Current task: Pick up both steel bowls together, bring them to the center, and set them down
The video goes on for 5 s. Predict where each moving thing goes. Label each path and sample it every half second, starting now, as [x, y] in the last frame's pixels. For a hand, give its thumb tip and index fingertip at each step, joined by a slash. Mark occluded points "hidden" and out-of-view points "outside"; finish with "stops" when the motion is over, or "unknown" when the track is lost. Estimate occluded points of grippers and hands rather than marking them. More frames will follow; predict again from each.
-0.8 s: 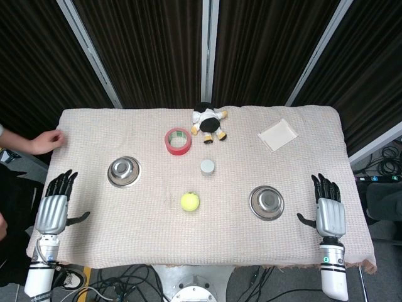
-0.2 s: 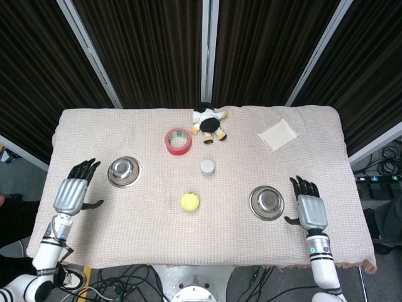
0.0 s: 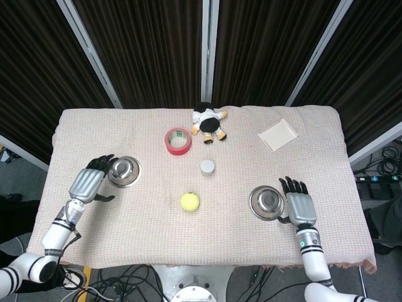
steel bowl: [124, 172] [124, 172] [124, 172] [123, 172] [107, 128] [150, 158] [182, 166] [178, 164] [157, 155] [121, 161] [115, 168]
steel bowl: [266, 203] [266, 203] [266, 201] [266, 198] [276, 170] [239, 165] [199, 162] [199, 164] [222, 162] [261, 190] [273, 202]
left robot hand: [114, 197]/[118, 159] [116, 191]/[128, 158] [118, 187]/[130, 159] [119, 186]/[129, 159] [111, 148]/[99, 111] [150, 176]/[146, 144] [183, 185]/[180, 150] [178, 181]/[175, 147] [156, 173]/[151, 138] [115, 180]/[121, 147] [106, 187]/[118, 152]
right robot hand: [278, 217]/[280, 179] [267, 215]/[266, 181] [266, 214]/[265, 181] [266, 211]/[266, 182] [271, 189]/[282, 155] [229, 183]/[240, 148] [190, 184]/[199, 146] [191, 184]/[200, 147] [214, 182]/[224, 144] [257, 207]/[265, 174] [271, 219]/[278, 182]

